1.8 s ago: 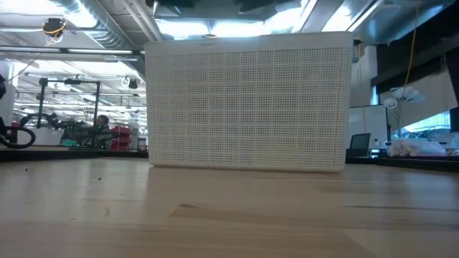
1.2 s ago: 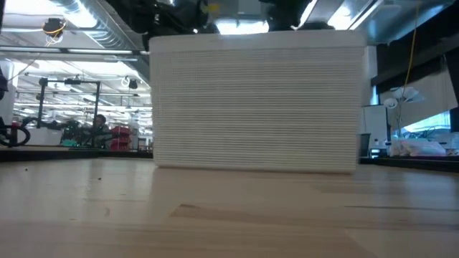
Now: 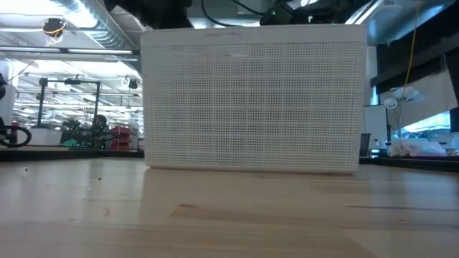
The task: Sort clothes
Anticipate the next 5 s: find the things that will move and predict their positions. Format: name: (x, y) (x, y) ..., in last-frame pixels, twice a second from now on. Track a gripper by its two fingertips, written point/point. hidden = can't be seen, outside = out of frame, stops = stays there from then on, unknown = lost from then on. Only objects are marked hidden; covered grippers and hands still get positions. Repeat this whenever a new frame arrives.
white perforated basket: (252, 100) (256, 106) (256, 106) (260, 107) (262, 109) (259, 111) stops
left gripper: (198, 42)/(192, 44) (207, 45)/(203, 47) (197, 38)/(194, 41) (198, 37)/(195, 40) (198, 35)/(195, 38) (195, 29)/(192, 32) (190, 29)/(187, 32) (162, 18)/(159, 21) (134, 26)/(132, 29) (121, 24)/(120, 27) (116, 34)/(114, 37)
right gripper: (263, 57)/(268, 59) (277, 53)/(282, 55) (272, 33)/(275, 36) (283, 48)/(287, 50) (283, 62)/(286, 64) (250, 67)/(252, 69) (260, 49)/(263, 51) (306, 18)/(309, 20) (341, 23)/(342, 27) (354, 36)/(356, 41) (361, 43)/(363, 47)

